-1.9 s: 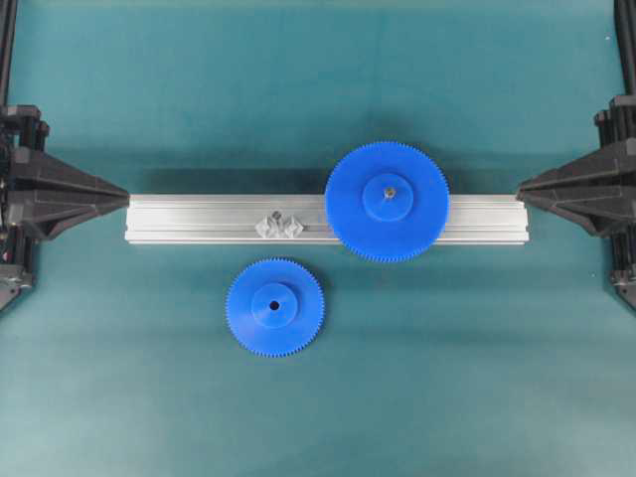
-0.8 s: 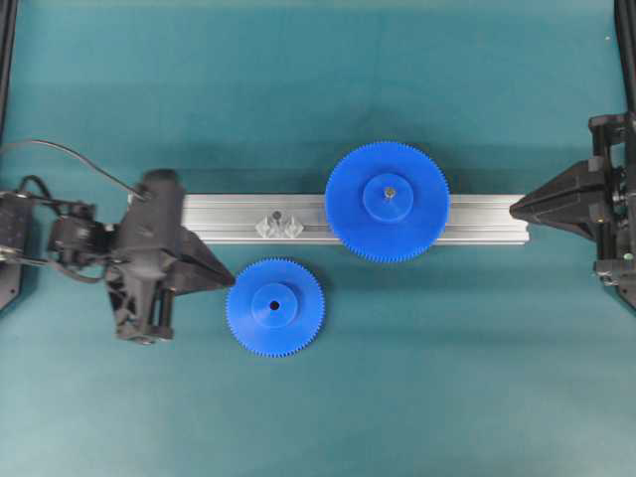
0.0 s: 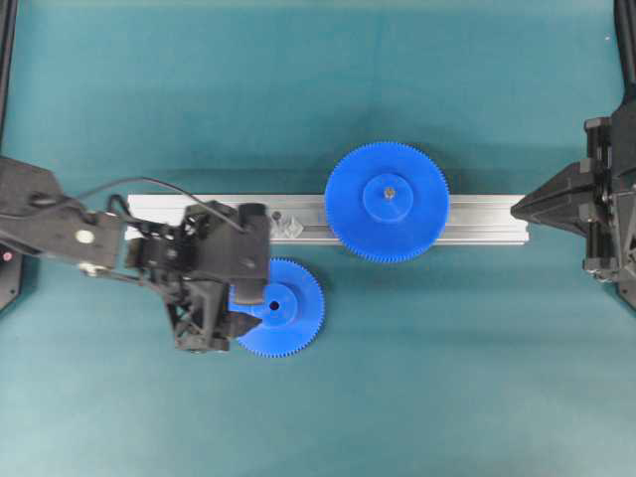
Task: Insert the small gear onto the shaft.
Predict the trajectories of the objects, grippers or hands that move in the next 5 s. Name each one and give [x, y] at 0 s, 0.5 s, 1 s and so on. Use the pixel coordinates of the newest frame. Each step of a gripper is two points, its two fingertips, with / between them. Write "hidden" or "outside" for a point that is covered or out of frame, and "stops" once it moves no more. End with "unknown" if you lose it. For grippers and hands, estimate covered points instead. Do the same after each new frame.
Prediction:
small blue gear: [275, 307] [275, 307] [275, 307] [275, 307] [275, 307] [275, 307] [275, 307] [277, 307] [283, 309] [283, 304] [285, 258]
robot's left gripper: [275, 264]/[270, 330] [292, 270]/[287, 333] [294, 261]/[292, 322] [294, 269]/[292, 332] [295, 274]/[291, 336] [293, 280]/[289, 343] [293, 282]/[289, 343] [292, 287]/[288, 337] [301, 287]/[297, 337] [301, 278]/[297, 332] [301, 231]/[296, 287]

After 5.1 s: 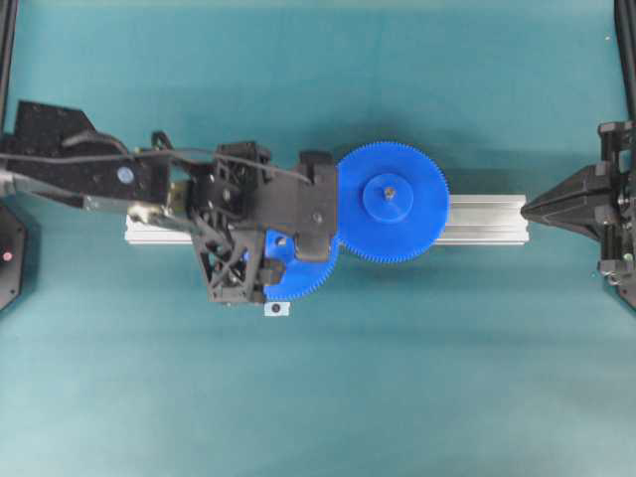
small blue gear: [285, 246] [282, 215] [278, 218] [280, 216] [279, 217] [279, 222] stops
robot's left gripper: [302, 219]/[297, 275] [301, 189]/[297, 244] [298, 195]/[295, 248] [297, 190]/[295, 242] [296, 189]/[294, 241] [291, 188]/[291, 247] [287, 183]/[287, 243] [239, 187]/[241, 245] [267, 186]/[273, 243] [292, 195]/[303, 248] [298, 174]/[309, 233]

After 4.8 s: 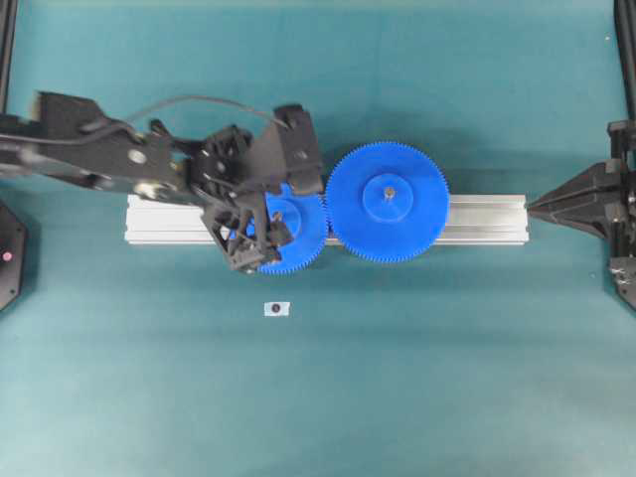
robot's left gripper: [297, 190]/[308, 245] [275, 160]/[283, 224] [197, 158]/[200, 227] [151, 174]/[147, 244] [122, 179]/[118, 238] [110, 193]/[107, 231] [104, 193]/[101, 230] [101, 193]/[98, 230] stops
robot's right gripper: [535, 206]/[536, 201] [536, 202]/[537, 196] [539, 201]/[540, 196] [545, 200]/[545, 195] [547, 194]/[548, 188] stops

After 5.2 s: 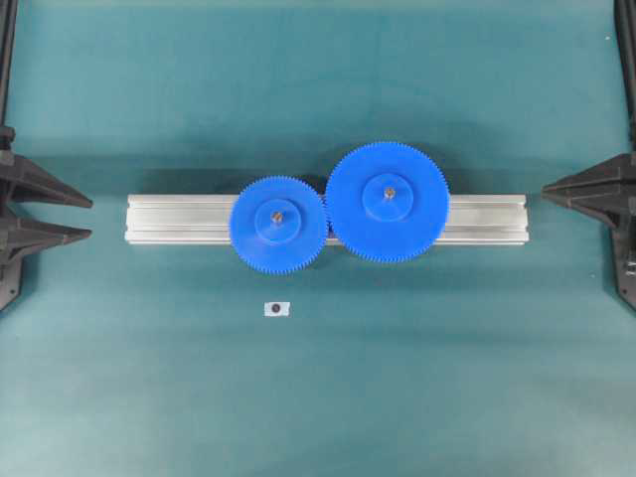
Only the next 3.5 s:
robot's left gripper: [102, 198]/[99, 234] [102, 197]/[99, 233] [103, 200]/[100, 236] [104, 212]/[100, 246] [105, 220]/[102, 253] [105, 225]/[102, 257] stops
robot's right gripper: [550, 189]/[551, 184] [548, 197]/[548, 191] [547, 216]/[547, 210] [546, 223]/[546, 218] stops

